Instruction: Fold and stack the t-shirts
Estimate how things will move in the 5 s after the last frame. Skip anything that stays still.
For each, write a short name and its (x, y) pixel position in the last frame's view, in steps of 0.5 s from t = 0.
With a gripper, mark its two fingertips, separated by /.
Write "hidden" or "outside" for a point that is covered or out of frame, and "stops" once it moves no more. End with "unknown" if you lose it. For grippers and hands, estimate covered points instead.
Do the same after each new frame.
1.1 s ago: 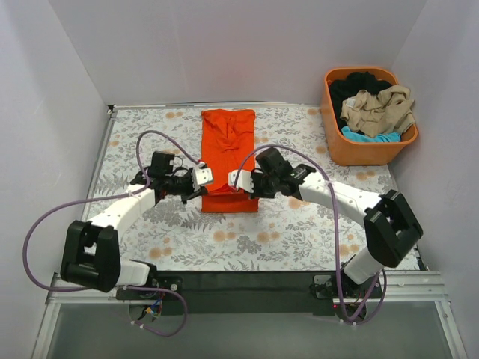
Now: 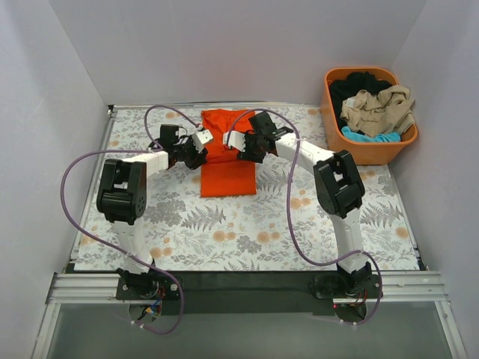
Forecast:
orange t-shirt: (228, 153) (228, 153) (228, 153) (228, 153) (227, 155) (227, 166) (228, 171) (230, 174) (231, 173) (229, 169) (228, 165)
robot's left gripper: (202, 154)/(207, 161) (195, 167)/(200, 179) (203, 195)/(205, 208) (204, 189)/(206, 201) (203, 194)/(204, 196) (201, 201)/(202, 204) (198, 193)/(199, 196) (201, 161)/(202, 163) (202, 149)/(204, 150) (200, 149)/(202, 151) (191, 120)/(206, 127)
robot's right gripper: (250, 159)/(251, 146) (256, 177)/(256, 167) (257, 200)/(255, 187) (256, 196)/(255, 189) (255, 193)/(255, 192) (256, 198)/(256, 196) (258, 193)/(258, 191) (258, 157)/(259, 155) (254, 141)/(254, 139) (249, 142)/(251, 137) (256, 129)/(268, 104)

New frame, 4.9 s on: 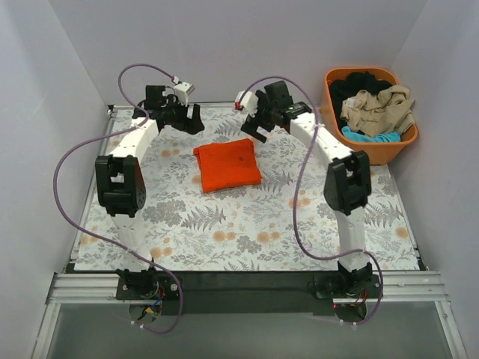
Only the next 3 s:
orange t-shirt: (228, 165) (228, 165) (228, 166) (173, 151) (145, 137) (143, 127) (142, 123)
robot's left gripper: (190, 121)/(205, 128) (219, 150)/(239, 151) (220, 176)/(240, 172) (169, 162)/(187, 155) (129, 146)/(147, 144) (130, 133)/(148, 131) (128, 119)/(151, 118)
robot's right gripper: (254, 135)/(264, 111) (280, 143)/(296, 120) (286, 152)/(302, 131) (290, 159)/(306, 138) (289, 159)/(305, 139) (288, 161)/(304, 141) (286, 148)/(304, 128)

